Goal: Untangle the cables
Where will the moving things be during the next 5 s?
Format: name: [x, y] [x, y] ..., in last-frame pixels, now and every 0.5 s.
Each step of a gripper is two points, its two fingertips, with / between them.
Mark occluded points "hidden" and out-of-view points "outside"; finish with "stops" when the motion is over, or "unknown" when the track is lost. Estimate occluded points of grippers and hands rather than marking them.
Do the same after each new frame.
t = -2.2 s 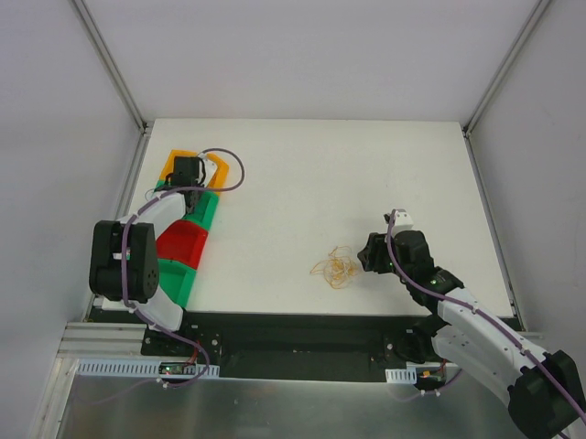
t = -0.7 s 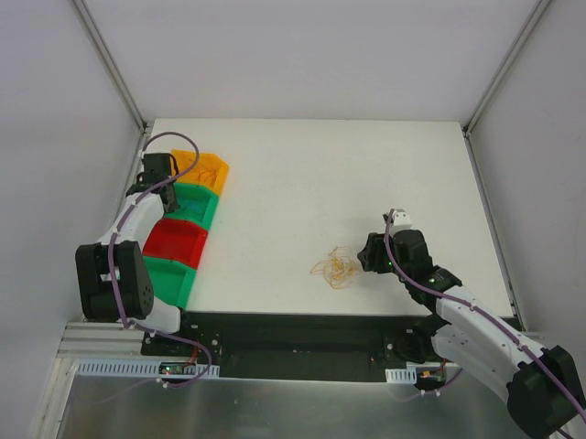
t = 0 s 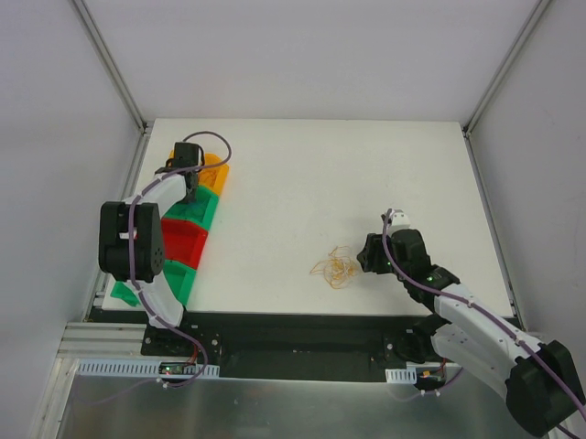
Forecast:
robot's left gripper: [174, 199]/[177, 200] [165, 172]/[191, 176] [141, 184]/[168, 177] [147, 202]/[166, 191] [153, 210]/[163, 198] [170, 207]/[170, 206] [185, 205]/[187, 203] [168, 195]/[183, 180] [232, 179]/[248, 174] [322, 244]/[329, 245] [324, 255]/[332, 258]
robot's right gripper: [358, 256]/[373, 254] [359, 255]/[374, 253] [361, 254]/[377, 252] [361, 255]/[377, 253] [361, 255]/[377, 254] [361, 255]/[376, 253] [361, 255]/[376, 253] [360, 255]/[376, 253] [361, 256]/[377, 256] [353, 256]/[365, 259] [342, 275]/[351, 276]

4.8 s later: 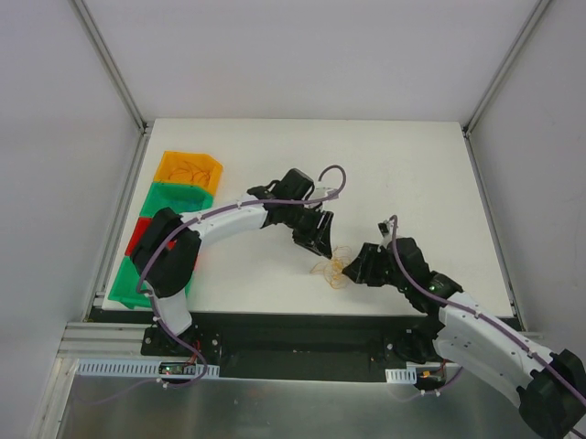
yellow cable: [336, 268] [336, 268] [338, 264] [324, 233] [299, 209] [294, 207] [228, 214] [255, 221] [305, 227] [312, 228] [310, 228]
white cable: [340, 267] [340, 267] [343, 265] [350, 243] [367, 232] [376, 238] hidden hidden [369, 258] [360, 273] [360, 284]
thin orange cable: [336, 265] [336, 265] [338, 262] [330, 234] [317, 215] [315, 216] [240, 221] [262, 222] [309, 224] [317, 224] [317, 224]
robot's left gripper: [323, 253]/[332, 256] [323, 262]/[329, 264] [329, 267]/[330, 268] [300, 206]/[301, 206] [234, 177]/[235, 177] [221, 171]/[223, 172] [191, 169]/[193, 169] [271, 187]/[272, 187] [293, 210]/[309, 213] [296, 210]/[312, 216] [301, 217]/[318, 226]
robot's right gripper: [344, 271]/[354, 271] [342, 277]/[349, 277] [346, 276]/[347, 276] [408, 269]/[408, 269] [472, 248]/[472, 248] [483, 258]/[483, 258] [492, 276]/[492, 276] [412, 239]/[412, 239] [402, 246]/[402, 246] [365, 290]/[365, 290] [364, 272]/[383, 278]

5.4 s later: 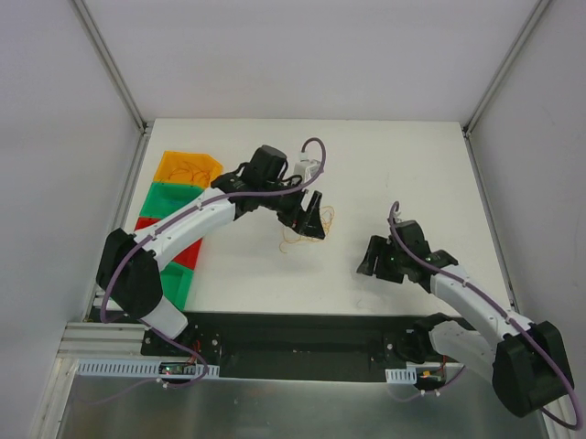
white cable: [362, 286] [349, 285] [339, 281] [329, 271] hidden hidden [166, 266] [157, 273] [156, 281] [154, 285] [154, 285]
robot's left gripper: [310, 225]/[325, 236] [321, 236]/[332, 247] [334, 254]/[345, 271] [337, 259]/[340, 264] [327, 245]/[328, 246] [230, 219]/[231, 219] [156, 250]/[157, 249] [143, 260]/[144, 259] [133, 274]/[151, 255] [168, 243]/[187, 225] [260, 198]/[277, 190]
robot's right gripper: [359, 270]/[376, 274] [355, 266]/[355, 266] [342, 261]/[342, 261] [340, 253]/[340, 253] [348, 247]/[366, 247] [352, 263]/[378, 260] [352, 270]/[376, 266] [352, 266]/[376, 261] [352, 266]/[376, 261] [352, 266]/[376, 261] [349, 251]/[369, 252]

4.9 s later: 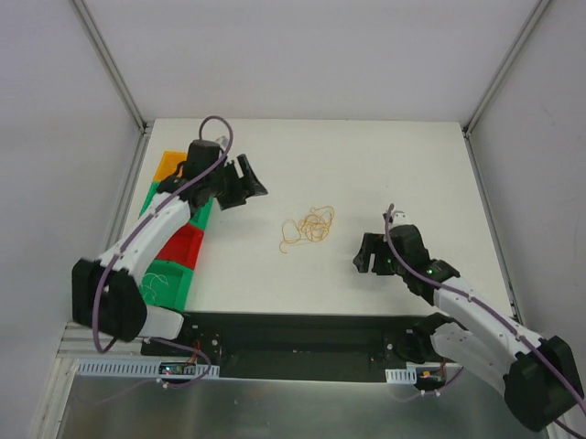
yellow cable: [310, 228] [310, 228] [309, 228] [303, 228] [301, 231] [317, 204] [340, 161] [360, 143] [353, 216] [305, 229] [286, 266]
thin orange cable: [317, 224] [317, 224] [316, 226] [311, 228] [306, 240] [313, 239] [329, 235] [347, 239] [364, 253] stops
robot's left gripper: [244, 200]/[264, 191] [268, 208]/[284, 200] [271, 205]/[286, 196] [273, 198]/[286, 187] [305, 222]/[315, 211] [311, 246]/[323, 233] [308, 248]/[323, 235] [306, 252]/[322, 239] [294, 228]/[309, 218] [249, 177]/[271, 177] [234, 230]/[255, 230]
robot's right gripper: [355, 260]/[378, 260] [316, 226]/[333, 225] [314, 218]/[325, 213] [313, 213]/[313, 213] [315, 193]/[315, 193] [322, 151]/[322, 151] [352, 125]/[352, 125] [416, 89]/[416, 89] [367, 180]/[367, 180] [319, 187]/[319, 187] [286, 253]/[286, 253]

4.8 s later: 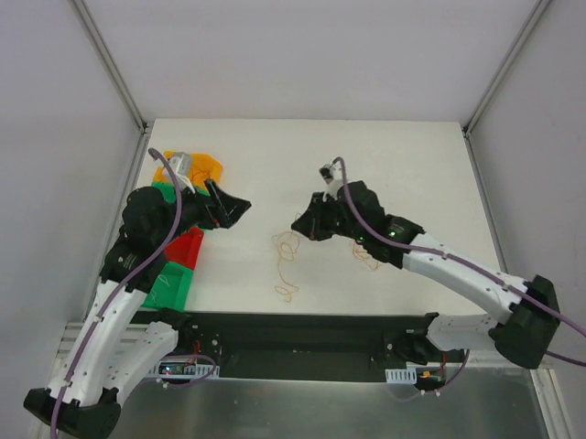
yellow cable: [287, 258] [285, 282] [285, 287] [285, 287] [281, 264] [207, 224] [177, 226] [172, 233] [169, 240] [168, 246] hidden
robot's left gripper: [227, 200]/[250, 201] [250, 266]/[272, 268] [264, 271]/[294, 287] [276, 276]/[297, 293] [281, 268]/[282, 268] [208, 215]/[210, 215] [170, 223]/[172, 222] [161, 247]/[162, 246] [157, 253]/[165, 240] [151, 249]/[170, 221] [252, 196]/[285, 198]
robot's right gripper: [293, 225]/[293, 225] [291, 257]/[309, 250] [345, 256]/[366, 248] [354, 255]/[378, 247] stops

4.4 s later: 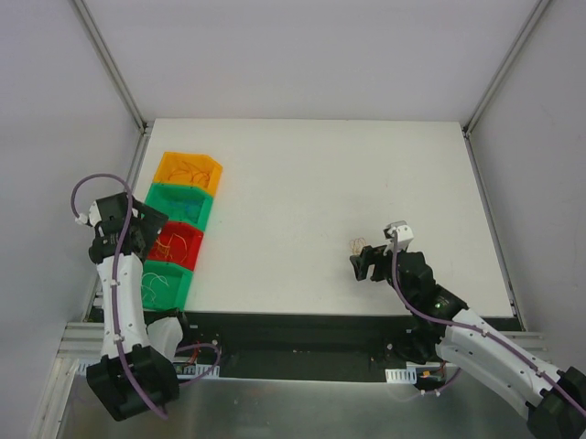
thin orange cable: [362, 251] [362, 251] [362, 251] [357, 251] [349, 251] [329, 249] [333, 242] [341, 227] [338, 226] stops
robot's left gripper: [146, 252]/[164, 222] [235, 206]/[267, 203] [277, 209]/[307, 221] [293, 216]/[319, 229] [299, 220]/[323, 233] [311, 224]/[330, 240] [324, 240]/[333, 247] [313, 229]/[314, 229] [307, 222]/[308, 222] [315, 223]/[315, 223] [322, 228]/[322, 229]
robot's right gripper: [351, 257]/[376, 250] [351, 257]/[375, 251] [362, 251]/[386, 251] [380, 261]/[390, 262] [372, 261]/[372, 261] [345, 247]/[345, 247] [344, 241]/[344, 241] [387, 237]/[387, 237] [408, 244]/[408, 244] [363, 253]/[366, 253] [344, 239]/[362, 241]

